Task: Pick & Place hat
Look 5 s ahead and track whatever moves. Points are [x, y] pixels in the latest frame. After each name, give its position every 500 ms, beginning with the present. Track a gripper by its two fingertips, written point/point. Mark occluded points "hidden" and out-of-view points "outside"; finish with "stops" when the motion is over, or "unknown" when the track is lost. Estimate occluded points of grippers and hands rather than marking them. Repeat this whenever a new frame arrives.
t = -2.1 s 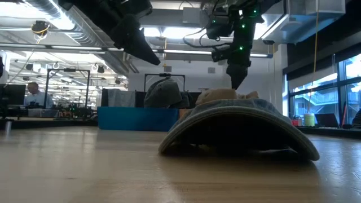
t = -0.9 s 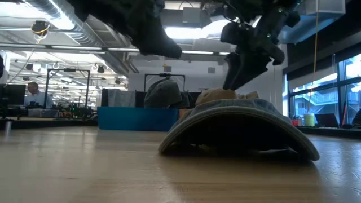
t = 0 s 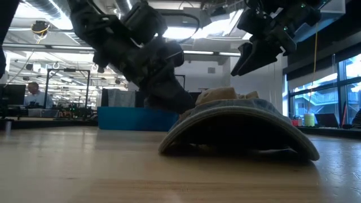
grey denim baseball cap: [237, 128] [211, 124] [201, 123] [189, 119] [189, 108] [196, 102] [198, 101] [198, 101] [200, 100] [200, 99] [192, 99]
robot's left gripper: [193, 113]/[194, 106] [176, 140]/[177, 139] [168, 146]/[167, 147] [162, 120]/[162, 120] [167, 86]/[167, 87] [174, 76]/[174, 76] [176, 73]/[176, 73] [176, 73]/[176, 73] [175, 72]/[174, 73] [173, 70]/[175, 73] [183, 54]/[188, 48]
robot's right gripper: [238, 74]/[232, 75] [238, 74]/[232, 75] [236, 73]/[231, 73] [227, 63]/[223, 64] [225, 51]/[221, 58] [226, 56]/[215, 61] [227, 64]/[219, 74] [232, 69]/[229, 72] [229, 62]/[228, 63] [221, 59]/[221, 59] [209, 51]/[209, 51]

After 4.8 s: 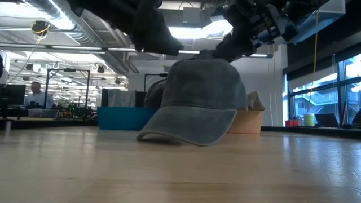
grey denim baseball cap: [197, 99] [184, 99] [182, 99] [184, 98] [184, 98] [181, 97] [175, 96] [143, 51] [138, 47] [143, 81] [146, 86]
robot's left gripper: [178, 54]/[182, 51] [193, 50]/[198, 42] [188, 57]/[194, 51] [189, 57]/[195, 51] [191, 55]/[193, 52] [192, 53]/[192, 53] [186, 55]/[186, 54] [153, 16]/[153, 16] [143, 15]/[143, 15] [148, 54]/[148, 54] [154, 80]/[154, 80]
robot's right gripper: [214, 56]/[214, 56] [202, 55]/[202, 55] [200, 51]/[200, 51] [200, 50]/[200, 50] [199, 49]/[199, 49] [200, 49]/[199, 50] [210, 44]/[203, 48] [228, 39]/[219, 45] [226, 38]/[218, 45] [219, 29]/[213, 36] [218, 27]/[212, 35]

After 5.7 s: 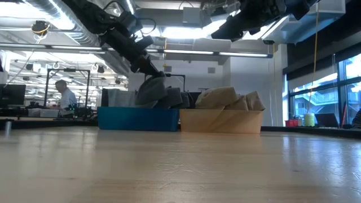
robot's left gripper: [160, 74]/[160, 75] [157, 67]/[158, 69] [140, 68]/[141, 68] [141, 88]/[144, 88] [150, 97]/[153, 98] [147, 66]/[150, 65] [131, 49]/[128, 42] [114, 42]/[112, 33] [108, 48]/[108, 41] [101, 48]/[100, 40] [101, 59]/[102, 52]
robot's right gripper: [220, 30]/[213, 37] [221, 31]/[214, 38] [224, 36]/[216, 42] [223, 42]/[216, 46] [224, 46]/[217, 50] [225, 47]/[219, 51] [235, 53]/[227, 60] [269, 23]/[259, 35] [284, 20]/[273, 31] [300, 9]/[288, 22] [296, 18]/[285, 29]

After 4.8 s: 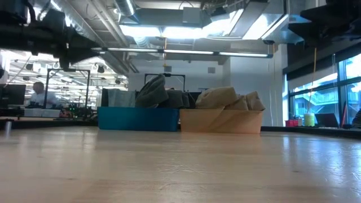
robot's left gripper: [100, 52]/[101, 45] [101, 60]/[102, 53] stops
robot's right gripper: [300, 14]/[288, 26] [294, 20]/[284, 30] [290, 30]/[280, 40] [288, 47]/[279, 55] stops

